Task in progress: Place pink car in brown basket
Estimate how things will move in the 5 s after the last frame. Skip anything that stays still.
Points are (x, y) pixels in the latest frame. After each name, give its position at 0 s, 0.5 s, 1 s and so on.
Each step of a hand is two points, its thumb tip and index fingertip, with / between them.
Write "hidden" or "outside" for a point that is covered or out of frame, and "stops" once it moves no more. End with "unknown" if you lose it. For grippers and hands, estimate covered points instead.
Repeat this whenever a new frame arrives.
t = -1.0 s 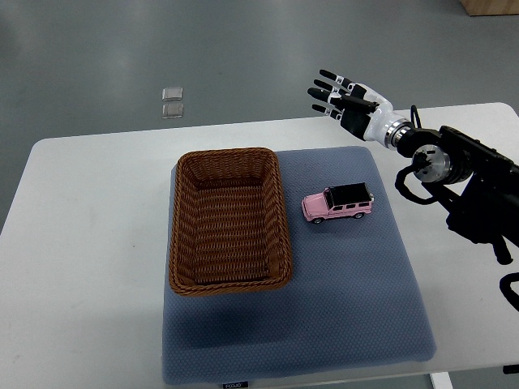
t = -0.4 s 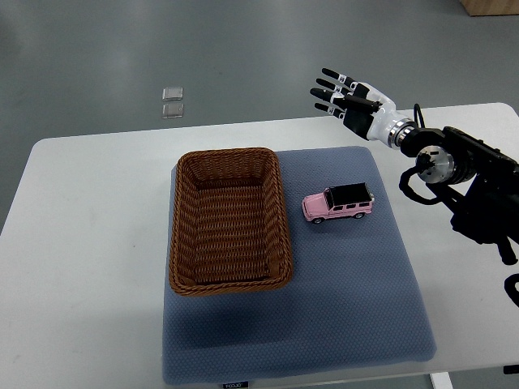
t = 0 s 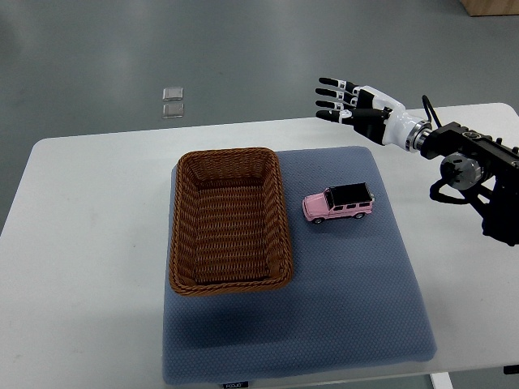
pink toy car with black roof: (337, 203) (337, 203) (337, 203) (337, 203) (337, 201) (337, 194) (337, 186) (326, 155) (286, 136) (248, 154) (226, 185)
black and white robot hand: (342, 120)/(316, 114) (341, 182)/(327, 148) (354, 201)/(315, 160) (356, 208)/(317, 168) (357, 212)/(320, 173) (357, 205)/(324, 170) (357, 199)/(328, 167) (346, 169)/(321, 135) (307, 148)/(280, 114) (271, 161)/(239, 128) (249, 189)/(217, 160)

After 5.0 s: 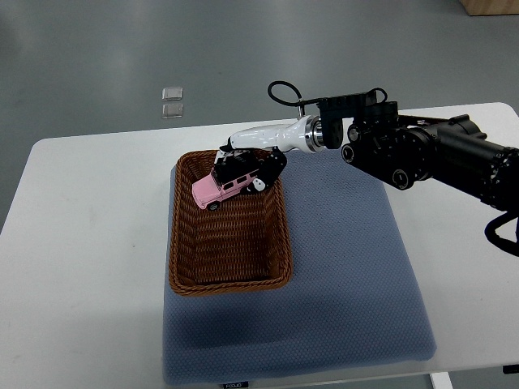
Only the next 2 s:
pink toy car with black roof: (226, 185) (224, 202) (228, 216) stops
black and white robot hand: (249, 189)/(217, 160) (247, 207)/(215, 177) (252, 211)/(207, 172) (283, 174)/(249, 151) (313, 137)/(292, 130)

